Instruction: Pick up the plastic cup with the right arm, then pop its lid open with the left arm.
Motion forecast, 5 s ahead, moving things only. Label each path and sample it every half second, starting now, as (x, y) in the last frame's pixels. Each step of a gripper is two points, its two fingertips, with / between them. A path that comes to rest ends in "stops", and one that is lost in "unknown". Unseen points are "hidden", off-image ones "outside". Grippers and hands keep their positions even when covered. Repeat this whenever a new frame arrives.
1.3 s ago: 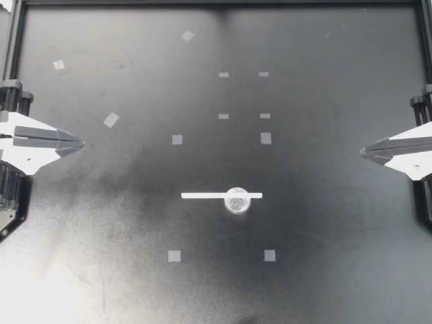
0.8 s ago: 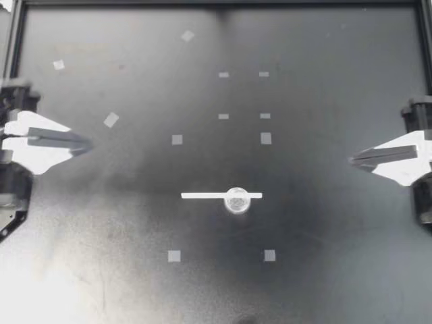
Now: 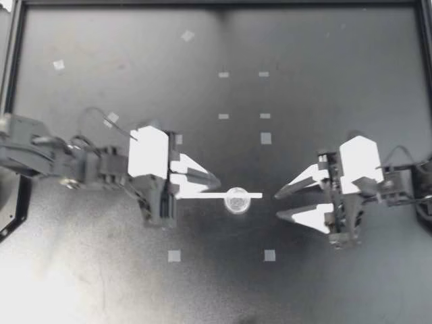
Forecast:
clear plastic cup with lid: (237, 200) (237, 200) (237, 200) (236, 200) (235, 201) (234, 202) (234, 202) (247, 208) (255, 211) (250, 209) (247, 208)
robot's left gripper: (210, 179)/(210, 179) (218, 196)/(218, 196) (225, 198)/(225, 198) (224, 195)/(224, 196) (222, 196)/(222, 196) (222, 195)/(222, 195) (222, 195)/(222, 195) (211, 181)/(211, 187) (206, 169)/(209, 190) (221, 197)/(215, 216) (225, 196)/(218, 215)
robot's right gripper: (285, 217)/(282, 187) (260, 227)/(260, 197) (259, 225)/(259, 195) (249, 223)/(250, 193) (248, 216)/(249, 186) (242, 218)/(242, 188) (240, 212)/(240, 196) (253, 208)/(252, 192) (266, 221)/(261, 202) (258, 218)/(253, 199) (248, 216)/(244, 197)

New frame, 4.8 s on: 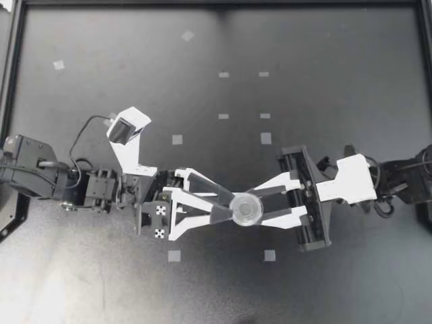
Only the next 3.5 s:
clear plastic cup with lid: (246, 209) (247, 208) (249, 206) (257, 206) stops
robot's left gripper: (225, 196)/(218, 215) (224, 194)/(216, 214) (223, 193)/(213, 217) (203, 186)/(195, 233) stops
robot's right gripper: (249, 216)/(245, 197) (248, 215)/(244, 197) (250, 215)/(246, 198) (258, 217)/(252, 198) stops

